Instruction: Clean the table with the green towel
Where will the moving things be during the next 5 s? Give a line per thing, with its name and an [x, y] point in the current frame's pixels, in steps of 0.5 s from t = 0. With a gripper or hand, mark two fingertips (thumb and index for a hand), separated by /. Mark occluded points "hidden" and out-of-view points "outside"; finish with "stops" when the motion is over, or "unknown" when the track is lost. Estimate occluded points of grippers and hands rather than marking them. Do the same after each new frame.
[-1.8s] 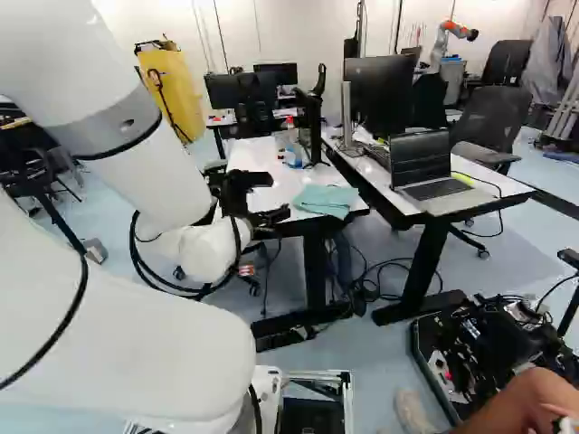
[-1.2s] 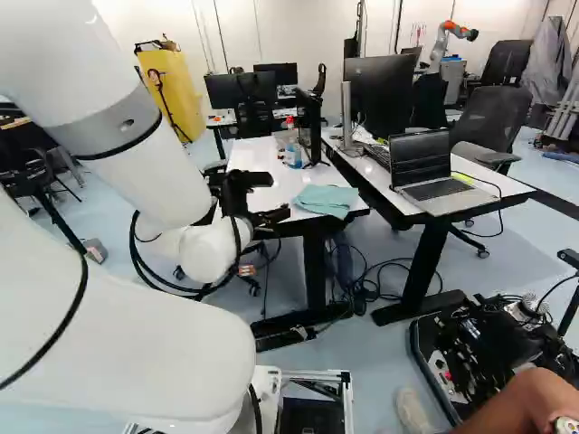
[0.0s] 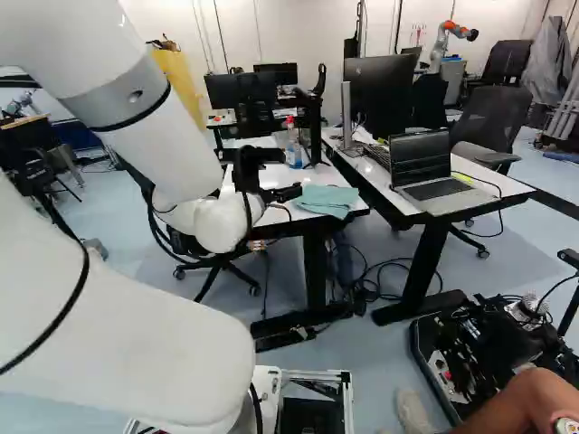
black robot gripper: [284, 189]/[302, 191] [297, 179]/[315, 181] [310, 175]/[329, 177] [322, 172]/[341, 173] [328, 171]/[348, 172] [328, 173]/[348, 174] [326, 175]/[347, 176] [325, 177]/[346, 178] [325, 182]/[348, 183] [323, 187]/[348, 188] [322, 190]/[347, 191]

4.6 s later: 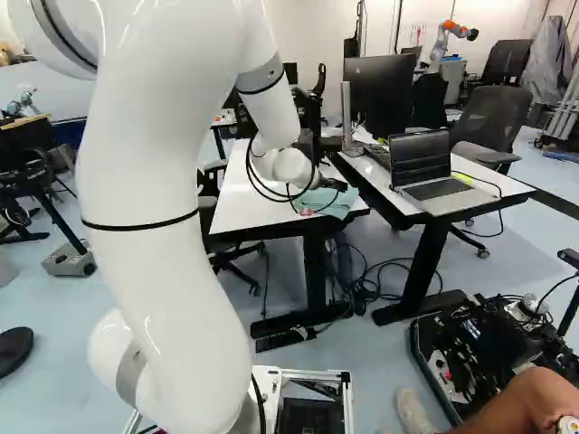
green towel: [327, 200] [327, 200] [327, 201] [327, 201] [327, 201] [326, 200] [325, 199] [323, 198] [323, 192] [322, 185] [315, 182]
black robot gripper: [323, 188]/[347, 189] [322, 190]/[347, 192] [321, 193]/[347, 194] [321, 194]/[346, 196] [322, 194]/[346, 196] [327, 195]/[336, 197] [326, 194]/[330, 195] [325, 190]/[330, 191] [324, 181]/[329, 182] [322, 171]/[327, 172] [315, 170]/[320, 171]

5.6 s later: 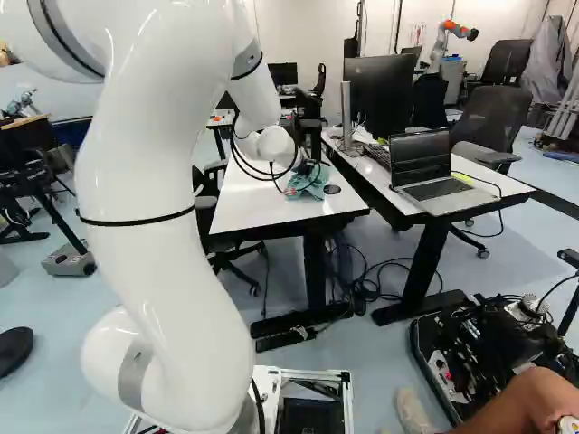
green towel: [308, 182] [301, 180] [295, 175] [292, 176] [290, 177] [289, 179] [289, 181] stops
black robot gripper: [306, 171]/[310, 172] [299, 169]/[303, 170] [292, 165]/[297, 166] [290, 167]/[295, 168] [288, 168]/[293, 169] [287, 171]/[291, 172] [286, 174]/[291, 175] [285, 177]/[290, 178] stops

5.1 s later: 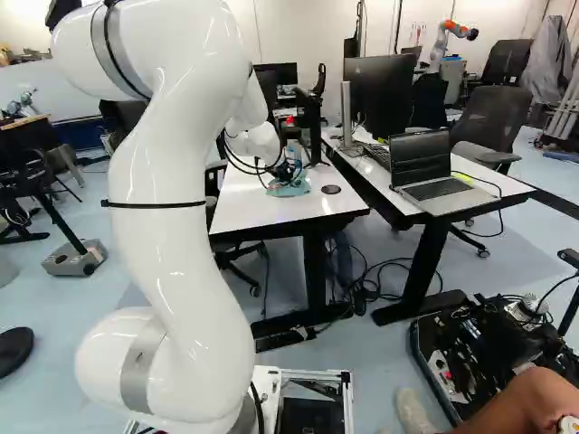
green towel: [289, 184] [287, 183] [278, 182] [272, 184] [273, 187] [284, 186] [292, 183] [289, 177] [282, 177] [272, 179] [268, 183]
black robot gripper: [285, 180]/[289, 181] [283, 178]/[288, 179] [272, 177]/[277, 178] [264, 179]/[269, 180] [269, 182]/[273, 183] [281, 181]/[286, 182] [289, 177]/[294, 178] [284, 173]/[289, 174] [275, 171]/[279, 172] [264, 174]/[268, 175] [259, 178]/[263, 179]

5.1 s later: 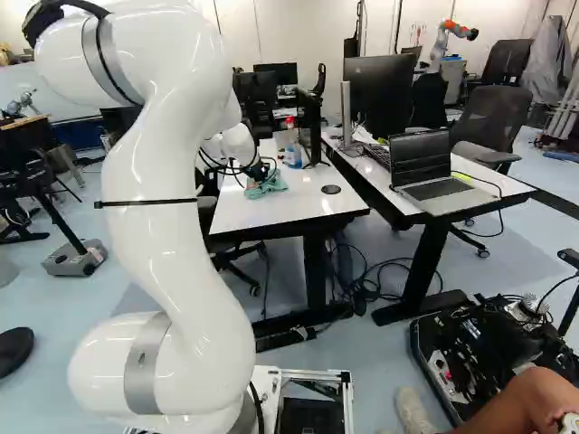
green towel: [267, 184] [271, 188] [272, 189] [272, 188] [268, 191] [265, 194] [262, 199] [263, 200] [270, 195] [279, 186] [285, 179]
white game controller: [572, 431] [572, 431] [572, 431] [572, 431] [572, 432] [572, 432] [563, 428] [555, 423] [551, 417] stops
black robot gripper: [258, 179]/[262, 180] [265, 182]/[269, 183] [268, 181]/[272, 182] [267, 179]/[272, 180] [263, 179]/[268, 179] [259, 181]/[263, 182] [256, 184]/[261, 185] [258, 184]/[262, 185] [264, 180]/[269, 181] [274, 173]/[279, 174] [281, 166]/[286, 167]
human hand on the right: [577, 429]/[551, 419] [577, 429]/[551, 419] [577, 429]/[551, 419] [577, 429]/[551, 419] [577, 430]/[550, 419] [577, 431]/[546, 421] [577, 428]/[541, 415] [574, 422]/[537, 407] [568, 413]/[535, 399] [567, 416]/[532, 401] [565, 420]/[532, 404]

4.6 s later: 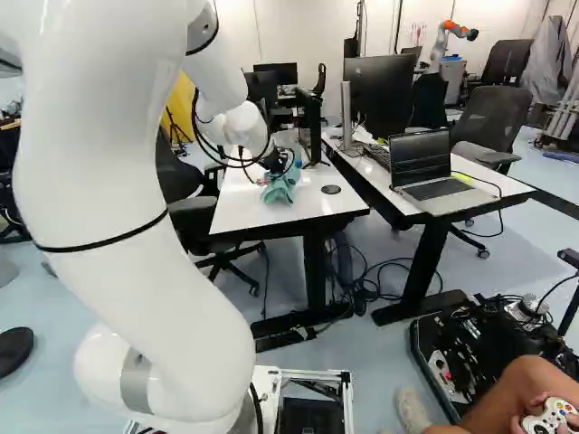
human hand on the left: [529, 432]/[516, 417] [527, 432]/[514, 419] [523, 432]/[511, 428] [523, 432]/[512, 425] [523, 432]/[513, 423] [507, 417]/[518, 421] [507, 418]/[518, 421] [509, 418]/[518, 420] [510, 419]/[519, 419] stops

